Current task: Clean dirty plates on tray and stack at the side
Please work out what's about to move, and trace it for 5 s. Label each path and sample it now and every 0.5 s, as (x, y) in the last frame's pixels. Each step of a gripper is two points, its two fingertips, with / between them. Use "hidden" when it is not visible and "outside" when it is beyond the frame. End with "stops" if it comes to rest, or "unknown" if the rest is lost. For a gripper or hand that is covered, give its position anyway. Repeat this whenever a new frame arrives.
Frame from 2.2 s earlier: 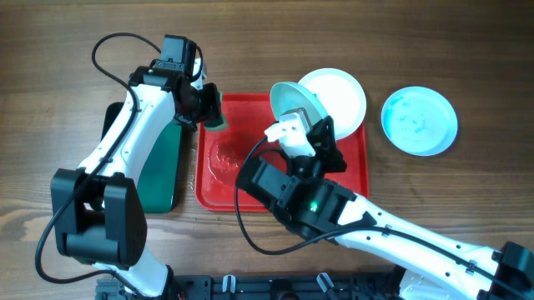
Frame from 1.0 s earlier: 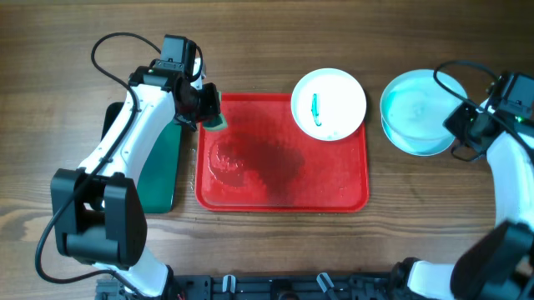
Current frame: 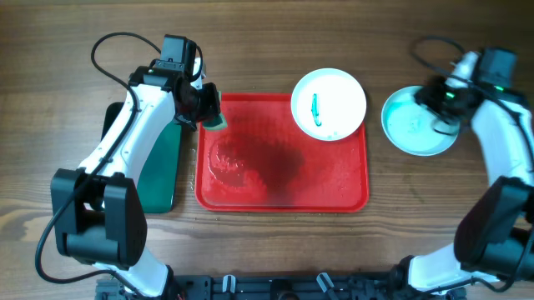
white plate: (329, 104) (329, 104) (329, 104) (313, 121) (296, 128) (282, 133) (267, 135) (261, 135) stops
green sponge: (215, 121) (215, 121) (215, 121) (215, 121) (215, 121) (218, 123) (234, 132) (245, 133) (252, 128) (246, 121) (232, 111)
robot's left gripper: (213, 111)/(213, 111) (213, 111)/(213, 111) (213, 111)/(213, 111) (213, 111)/(213, 111) (213, 111)/(213, 111) (213, 111)/(213, 111) (236, 120)/(236, 120) (252, 147)/(252, 147) (266, 127)/(266, 127) (238, 145)/(238, 145) (268, 133)/(269, 133)
robot's right gripper: (413, 93)/(429, 103) (345, 117)/(354, 120) (350, 130)/(356, 132) (322, 155)/(329, 156) (310, 120)/(329, 116) (313, 122)/(313, 122) (298, 140)/(299, 140) stops

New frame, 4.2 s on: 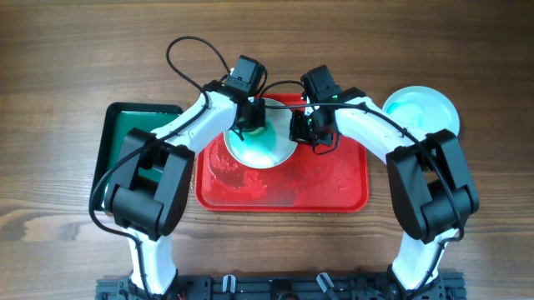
white plate: (261, 133) (261, 134) (260, 135) (279, 131) (311, 122) (323, 114) (329, 110) (342, 104) (377, 113) (412, 122) (426, 125)
green sponge: (255, 127) (240, 117) (226, 108) (217, 104) (215, 105) (215, 105) (215, 105) (215, 105) (191, 106) (167, 108) (151, 120)
robot's left gripper: (250, 120)/(250, 120) (251, 151)/(251, 151) (252, 124)/(252, 124) (214, 94)/(214, 94) (214, 96)/(215, 96) (215, 96)/(215, 96) (215, 96)/(215, 96) (215, 96)/(215, 96) (215, 96)/(215, 96) (186, 92)/(186, 92) (137, 109)/(137, 109)
robot's right gripper: (297, 138)/(297, 138) (295, 139)/(295, 139) (296, 139)/(296, 139) (304, 138)/(305, 138) (353, 132)/(353, 132) (347, 124)/(347, 124) (352, 129)/(353, 129) (389, 110)/(389, 110) (471, 142)/(471, 142) (443, 128)/(465, 149) (416, 112)/(447, 133)

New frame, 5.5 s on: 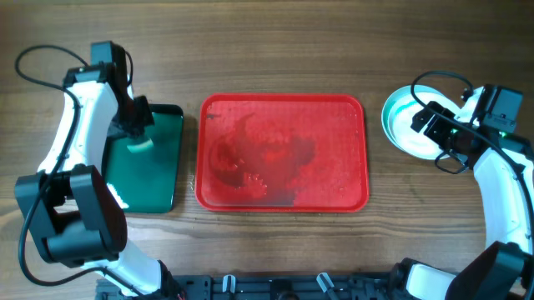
white plate: (426, 125) (426, 124) (425, 123) (419, 119) (412, 115) stops
green sponge: (139, 142) (146, 151) stops
robot's left gripper: (136, 133)/(139, 132) (123, 141)/(155, 133) (125, 108)/(159, 101) (124, 106)/(164, 99) (122, 106)/(166, 98) (123, 106)/(166, 98) (123, 106)/(166, 98) (123, 106)/(166, 98) (123, 106)/(166, 98) (114, 81)/(160, 72) (112, 134)/(161, 128)
robot's right gripper: (416, 117)/(448, 139) (436, 128)/(467, 156) (440, 122)/(467, 148) (425, 112)/(450, 135) (430, 105)/(459, 131) (424, 131)/(454, 152) (420, 139)/(477, 135) (378, 156)/(425, 148) stops

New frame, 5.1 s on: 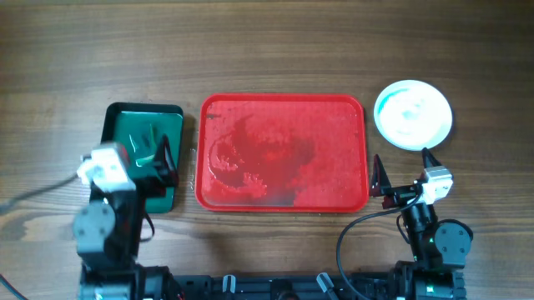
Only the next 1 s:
robot's left gripper: (114, 142)/(162, 137) (132, 159)/(176, 157) (133, 160)/(177, 158)

